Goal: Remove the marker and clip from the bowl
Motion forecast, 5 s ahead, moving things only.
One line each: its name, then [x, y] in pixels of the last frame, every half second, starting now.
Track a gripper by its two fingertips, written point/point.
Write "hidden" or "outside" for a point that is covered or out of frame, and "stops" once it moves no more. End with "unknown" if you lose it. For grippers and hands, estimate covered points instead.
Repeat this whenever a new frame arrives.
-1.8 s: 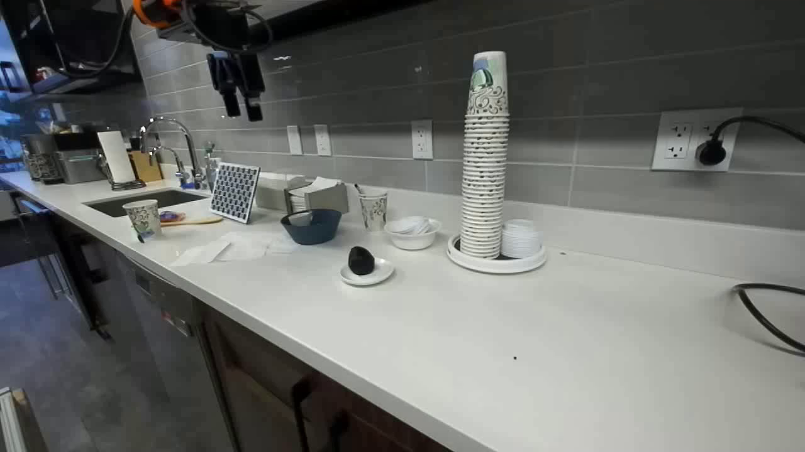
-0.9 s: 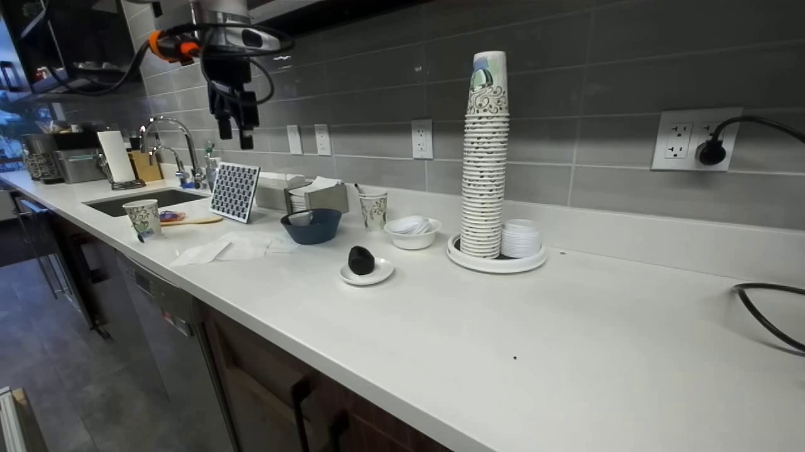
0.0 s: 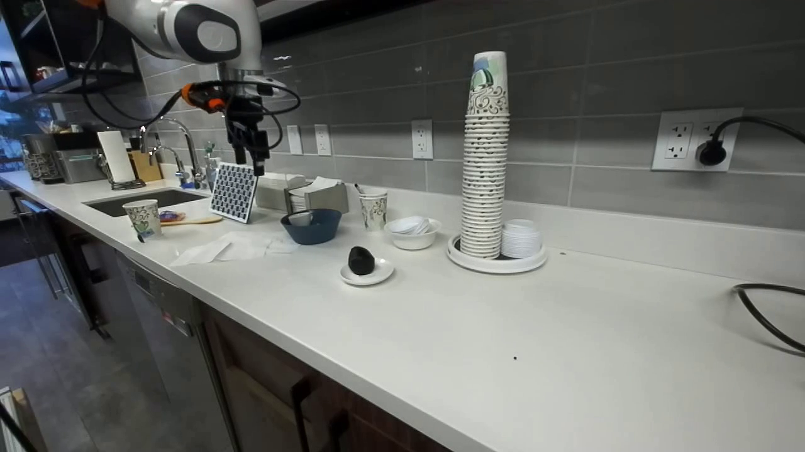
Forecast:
gripper: [259, 175]/[243, 165] [293, 199]/[277, 188] [311, 215]/[298, 206] [318, 223]/[312, 217] [317, 235]/[310, 229] [313, 234]/[311, 232] [312, 233]/[310, 232] [315, 234]/[305, 227] [311, 234]/[307, 232] [311, 236]/[310, 235] [309, 216]/[302, 213]

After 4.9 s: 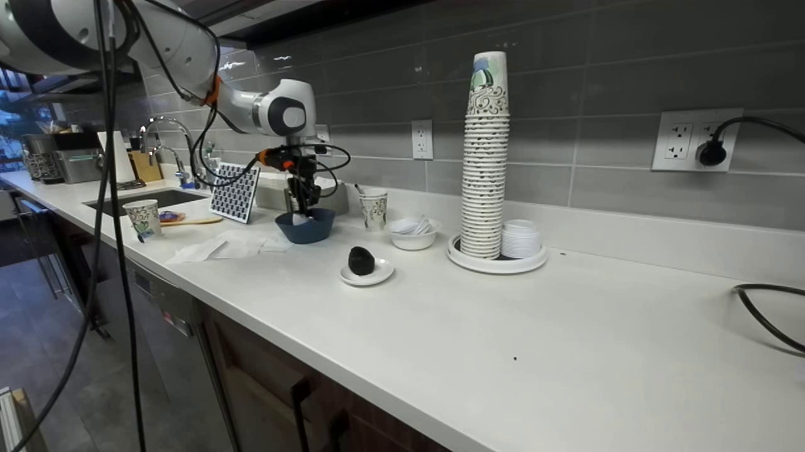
green marker: hidden hidden hidden hidden hidden hidden hidden [309, 192] [313, 203] [325, 222] [331, 241]
black binder clip: hidden hidden hidden hidden hidden hidden hidden [313, 198] [317, 209] [329, 228] [334, 244]
gripper: [310, 217]/[304, 215] [308, 224]/[295, 217] [307, 224]/[298, 215] [312, 221]/[307, 213] [321, 226]/[316, 219] [322, 231]/[317, 224] [323, 228]/[320, 225] [318, 201]/[316, 198] [317, 199]/[315, 196] [331, 233]/[330, 230] [340, 253]/[339, 249]

